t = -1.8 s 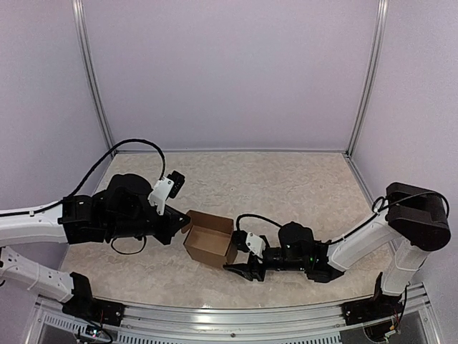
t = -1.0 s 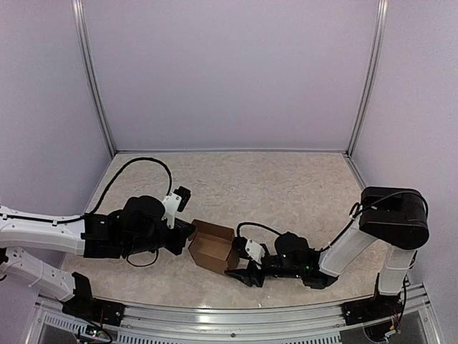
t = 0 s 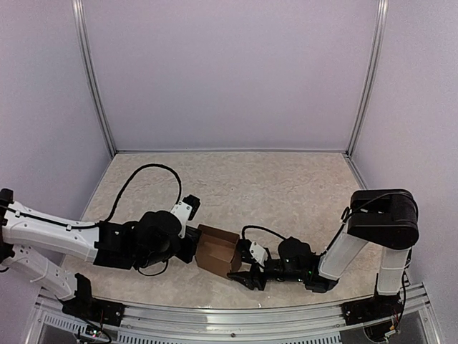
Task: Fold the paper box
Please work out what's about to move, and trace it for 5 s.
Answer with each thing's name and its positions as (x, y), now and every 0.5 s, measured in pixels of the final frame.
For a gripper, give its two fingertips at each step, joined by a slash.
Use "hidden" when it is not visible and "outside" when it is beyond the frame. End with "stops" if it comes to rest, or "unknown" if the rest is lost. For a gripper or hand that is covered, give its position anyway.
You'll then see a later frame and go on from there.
brown cardboard box: (218, 252) (219, 254) (219, 255) (226, 259) (230, 262) (232, 262) (231, 262) (231, 263) (227, 263) stops
robot's left gripper: (200, 235)/(201, 235) (200, 237)/(200, 238) (200, 240)/(200, 240) (207, 245)/(207, 246) (210, 247)/(211, 247) (212, 246)/(212, 247) (212, 246)/(212, 247) (211, 246)/(212, 246) (209, 245)/(209, 245) stops
robot's right gripper: (228, 273)/(235, 258) (228, 273)/(235, 258) (229, 274)/(235, 258) (227, 268)/(238, 246) (236, 264)/(249, 236) (254, 253)/(266, 229) (260, 261)/(260, 261) (251, 262)/(251, 262) (246, 263)/(247, 263) stops

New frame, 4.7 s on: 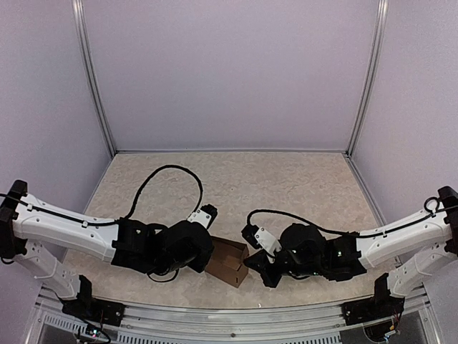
robot's left gripper: (207, 244)/(207, 244) (208, 245)/(209, 245) (211, 244)/(211, 244) (211, 245)/(211, 245) (209, 245)/(209, 245) (207, 245)/(207, 245) (199, 254)/(212, 259) (189, 244)/(206, 252) (192, 233)/(198, 234) (207, 240)/(207, 240) (208, 246)/(208, 247)
robot's right gripper: (245, 262)/(245, 262) (249, 259)/(250, 258) (254, 252)/(258, 248) (250, 243)/(255, 240) (247, 244)/(250, 242) (245, 250)/(246, 250) (243, 258)/(244, 258) (244, 260)/(246, 259) (241, 263)/(247, 258) (237, 242)/(238, 242) (234, 250)/(234, 250)

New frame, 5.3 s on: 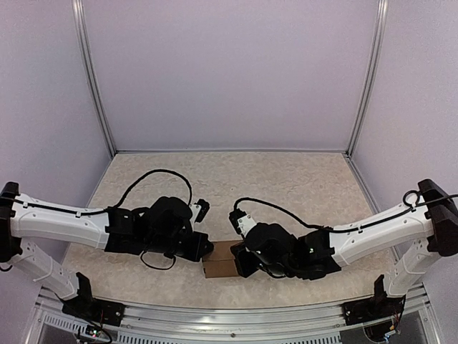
brown cardboard box: (223, 259) (224, 259) (229, 260) (230, 260) (225, 260) (220, 259) (220, 259) (216, 255) (212, 254) stops
robot's left gripper: (212, 249)/(212, 249) (212, 250)/(212, 250) (217, 251)/(217, 251) (218, 251)/(218, 251) (216, 250)/(217, 250) (194, 226)/(194, 226) (200, 232)/(200, 232) (205, 239)/(205, 239) (195, 248)/(195, 248) (197, 242)/(198, 242) (202, 245)/(202, 245)
robot's right gripper: (232, 252)/(232, 251) (231, 251)/(231, 251) (233, 246)/(233, 246) (243, 252)/(244, 252) (243, 251)/(244, 251) (242, 268)/(242, 267) (238, 270)/(238, 270) (235, 252)/(236, 252) (226, 241)/(227, 241) (227, 259)/(227, 259) (216, 262)/(216, 262)

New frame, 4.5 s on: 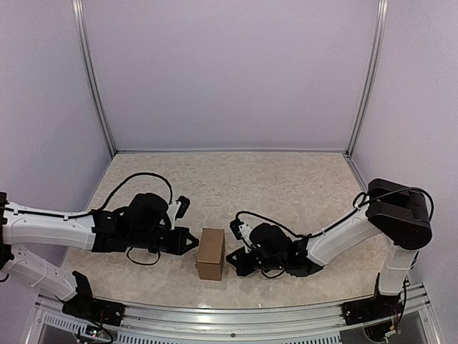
brown cardboard box: (211, 254) (210, 252) (214, 250) (231, 255) (235, 255) (234, 254) (230, 247) (226, 241) stops
robot's left gripper: (197, 242)/(198, 242) (202, 245)/(202, 245) (207, 243)/(207, 243) (216, 238)/(216, 238) (207, 235)/(207, 235) (202, 246)/(202, 246) (197, 252)/(197, 252) (184, 249)/(185, 249) (174, 240)/(176, 240) (155, 207)/(172, 207) (122, 167)/(148, 162)
robot's right gripper: (227, 259)/(227, 259) (216, 262)/(216, 262) (230, 254)/(230, 254) (253, 252)/(253, 252) (267, 250)/(267, 250) (265, 268)/(265, 268) (245, 276)/(245, 276) (208, 245)/(208, 245) (210, 221)/(210, 221) (227, 204)/(252, 192) (277, 172)/(307, 165)

